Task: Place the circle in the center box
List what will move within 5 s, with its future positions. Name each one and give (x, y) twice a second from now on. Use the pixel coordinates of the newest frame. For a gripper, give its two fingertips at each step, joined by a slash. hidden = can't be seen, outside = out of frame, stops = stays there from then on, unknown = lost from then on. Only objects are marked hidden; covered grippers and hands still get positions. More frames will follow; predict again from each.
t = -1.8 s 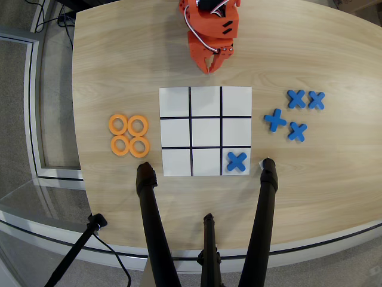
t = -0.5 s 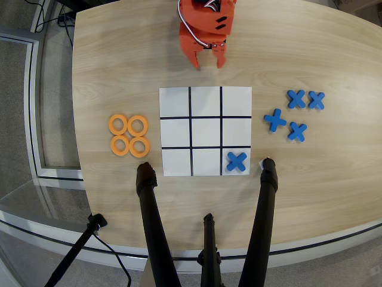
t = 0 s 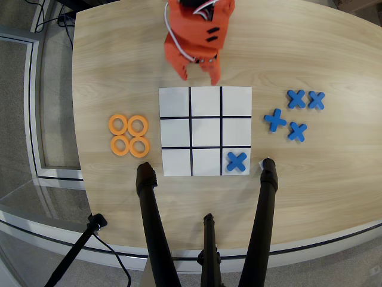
orange ring: (137, 126) (137, 126) hidden hidden hidden hidden hidden hidden hidden (166, 113) (199, 118)
gripper: (189, 81)/(207, 85) (161, 119)/(177, 126) (141, 131)/(155, 139) (140, 125)/(152, 134) (143, 123)/(155, 132) (145, 121)/(157, 130) (151, 106)/(163, 115) (155, 95)/(162, 100) (155, 98)/(157, 99) (158, 107)/(160, 108) (223, 113)/(225, 113)

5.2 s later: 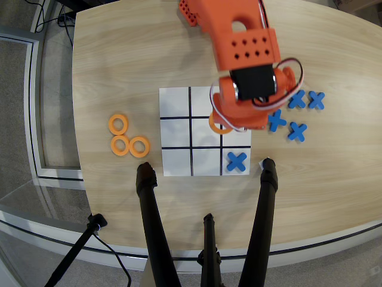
orange ring: (221, 121) (214, 126) (208, 130) (205, 132) stops
gripper: (232, 122)/(234, 123) (220, 133)/(222, 133) (214, 133)/(216, 134) (214, 133)/(218, 134) (209, 141)/(219, 143) (218, 88)/(228, 89) (215, 75)/(224, 75) (211, 69)/(212, 69) (161, 48)/(161, 48) (151, 8)/(151, 9) (151, 8)/(151, 8)

